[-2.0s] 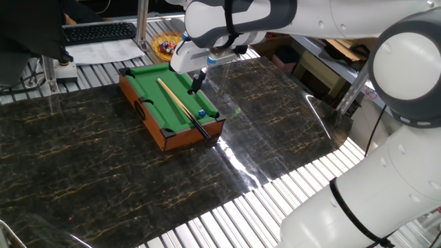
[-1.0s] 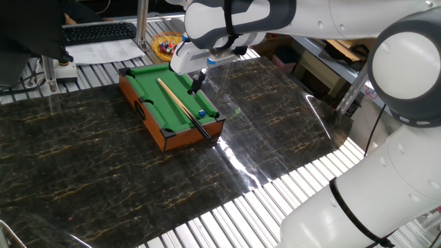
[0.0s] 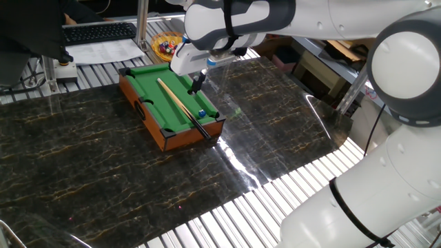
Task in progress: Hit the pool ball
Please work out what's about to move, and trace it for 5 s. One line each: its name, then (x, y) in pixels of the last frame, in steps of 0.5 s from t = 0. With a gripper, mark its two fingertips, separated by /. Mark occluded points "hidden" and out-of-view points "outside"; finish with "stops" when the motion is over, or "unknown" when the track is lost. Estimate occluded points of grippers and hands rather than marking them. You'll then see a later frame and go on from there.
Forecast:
gripper: (196, 90)/(196, 90) (196, 90)/(196, 90) (195, 93)/(195, 93) (197, 93)/(197, 93) (202, 94)/(202, 94) (200, 104)/(200, 104) (202, 106)/(202, 106) stops

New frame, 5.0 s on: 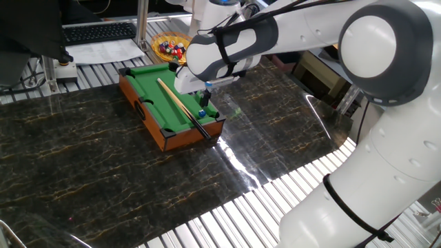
gripper: (204, 106)/(204, 106) (203, 106)/(203, 106) (203, 107)/(203, 107) (196, 110)/(196, 110) (193, 113)/(193, 113) (195, 118)/(195, 118) (198, 122)/(198, 122) (199, 122)/(199, 122) (199, 122)/(199, 122) (199, 122)/(199, 122) (210, 123)/(187, 129)

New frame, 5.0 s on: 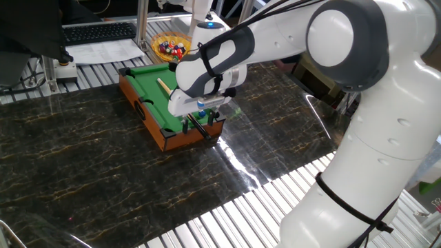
gripper: (208, 126)/(187, 132) (207, 126)/(186, 134) (209, 127)/(188, 135) (209, 127)/(189, 135) (209, 127)/(189, 134) (209, 127)/(189, 135) (209, 127)/(189, 135) (209, 127)/(189, 135) (209, 127)/(189, 135) (199, 127)/(195, 128) (195, 122)/(191, 122)

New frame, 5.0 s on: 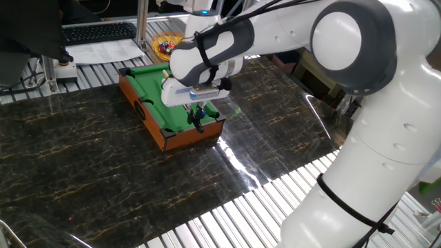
wooden pool cue with black handle: (183, 101) (175, 91) (173, 90) (172, 89) (168, 87) (163, 87) (162, 88) (158, 87) (154, 86) (150, 85) (146, 85)
gripper: (196, 122)/(192, 123) (188, 116)/(183, 117) (177, 112)/(172, 112) (173, 113)/(168, 113) (170, 110)/(165, 110) (171, 109)/(167, 110) (171, 110)/(166, 110) (165, 110)/(160, 110) (151, 110)/(146, 110) (136, 108)/(131, 107) (128, 106)/(124, 104)

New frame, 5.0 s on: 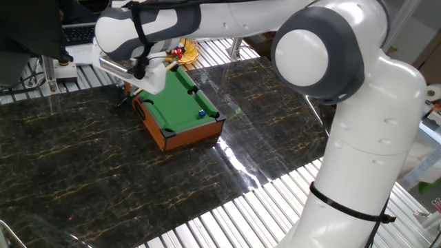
wooden pool cue with black handle: (146, 85) (145, 87) (142, 85) (137, 88) (130, 91) (127, 94) (127, 96) (126, 101) (129, 104) stops
gripper: (128, 106)/(124, 104) (124, 106)/(121, 103) (125, 106)/(121, 104) (125, 106)/(120, 105) (113, 109)/(109, 107) (102, 111)/(99, 108) (97, 110)/(94, 107) (92, 110)/(91, 106) (93, 111)/(92, 107) (95, 111)/(94, 107) (98, 108)/(98, 105)

